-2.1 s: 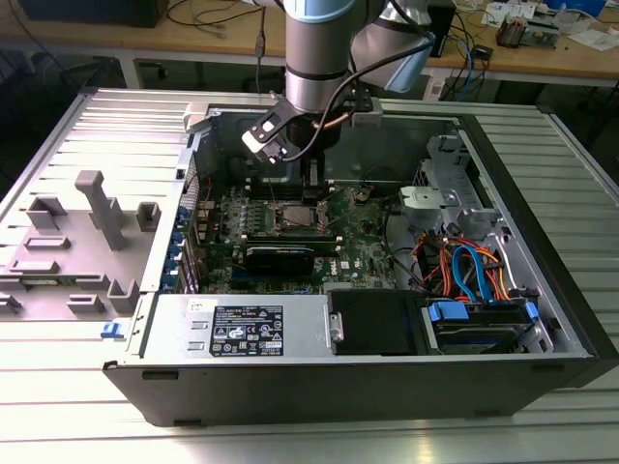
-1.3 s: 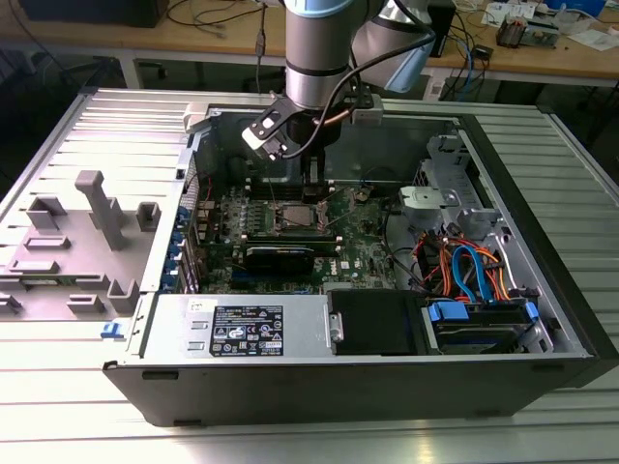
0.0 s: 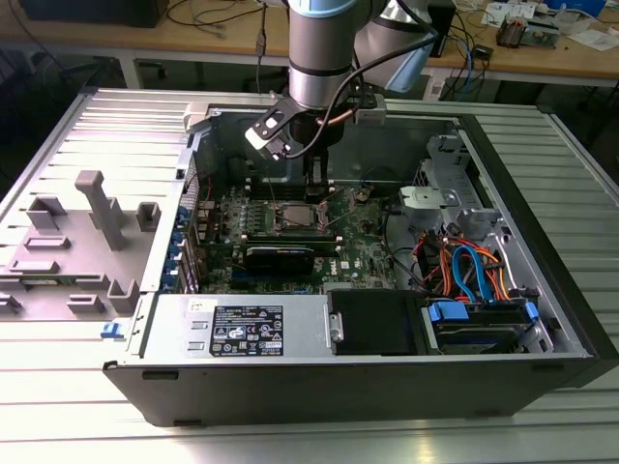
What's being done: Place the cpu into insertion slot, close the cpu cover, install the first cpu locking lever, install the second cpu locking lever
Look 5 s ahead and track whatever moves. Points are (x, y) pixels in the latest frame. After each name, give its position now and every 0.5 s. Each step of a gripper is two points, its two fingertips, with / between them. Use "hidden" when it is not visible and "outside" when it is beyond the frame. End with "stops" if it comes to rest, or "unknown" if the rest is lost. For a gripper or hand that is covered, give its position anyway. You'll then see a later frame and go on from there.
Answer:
gripper: (312, 201)/(312, 201) (312, 201)/(312, 201) (315, 201)/(315, 201) (315, 198)/(315, 198) (317, 198)/(317, 198) (318, 198)/(318, 197) (319, 196)/(319, 196) (321, 195)/(321, 195) (323, 192)/(323, 192) (329, 192)/(329, 192) (332, 190)/(332, 190)

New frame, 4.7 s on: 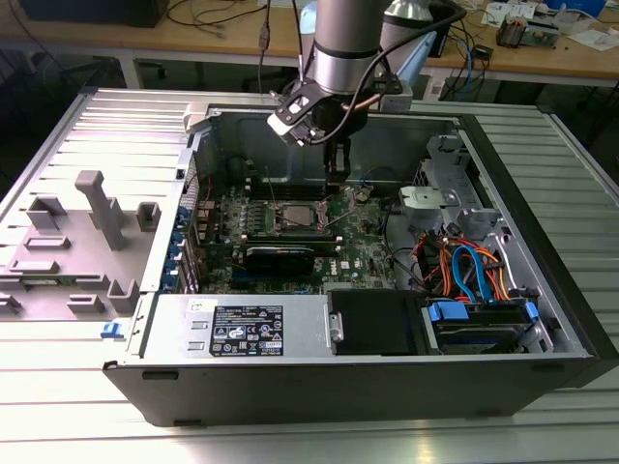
gripper: (331, 192)/(331, 192) (332, 189)/(332, 189) (339, 188)/(339, 188) (348, 188)/(348, 188) (357, 188)/(357, 188) (364, 188)/(364, 188) (368, 189)/(368, 189) (366, 194)/(366, 193) (365, 198)/(365, 198) stops

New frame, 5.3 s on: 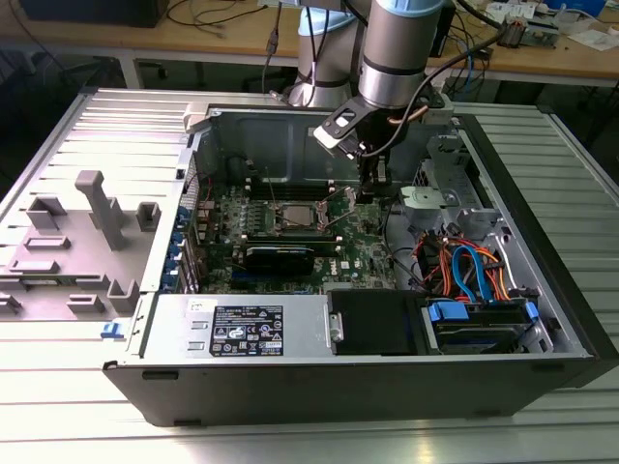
metal CPU cover: (337, 207) (337, 207) (335, 206) (333, 205) (333, 205) (333, 205) (331, 204) (329, 204) (327, 204) stops
gripper: (364, 201)/(364, 200) (364, 201)/(364, 200) (357, 200)/(357, 200) (351, 200)/(351, 199) (351, 200)/(351, 199) (351, 200)/(351, 199) (349, 200)/(349, 199) (346, 200)/(346, 199) (342, 200)/(342, 199) (339, 199)/(339, 199) (335, 199)/(335, 199)

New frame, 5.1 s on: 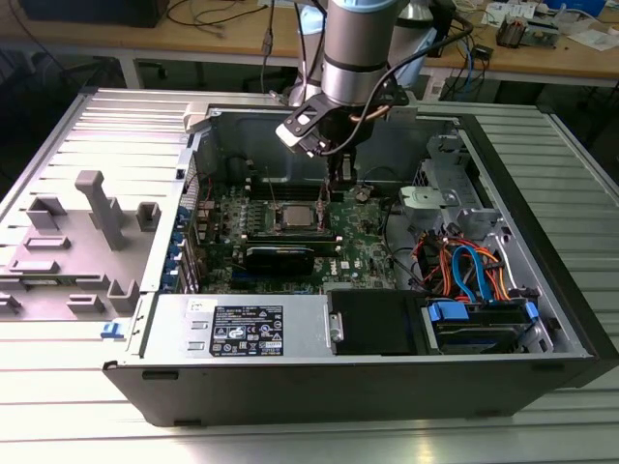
metal CPU cover: (323, 203) (311, 206) (303, 210) (299, 216) stops
gripper: (334, 199)/(334, 199) (329, 199)/(329, 199) (326, 199)/(326, 199) (324, 199)/(324, 199) (318, 200)/(318, 199) (309, 201)/(309, 201) (305, 202)/(305, 201) stops

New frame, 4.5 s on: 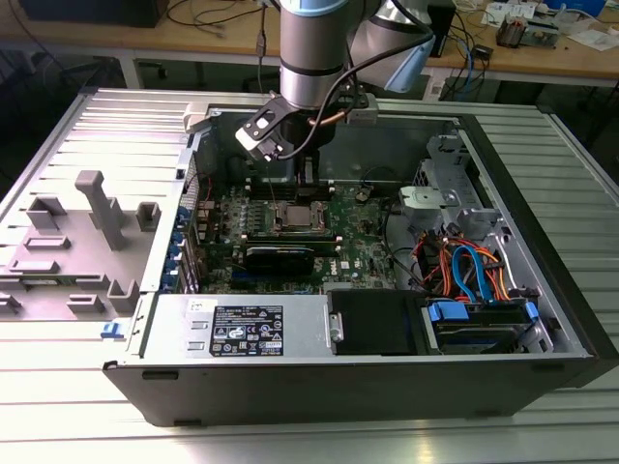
gripper: (303, 202)/(303, 202) (300, 202)/(300, 202) (298, 204)/(298, 203) (297, 204)/(297, 204) (297, 204)/(297, 204) (297, 204)/(297, 204) (296, 206)/(296, 206) (293, 208)/(293, 208) (290, 210)/(290, 209) stops

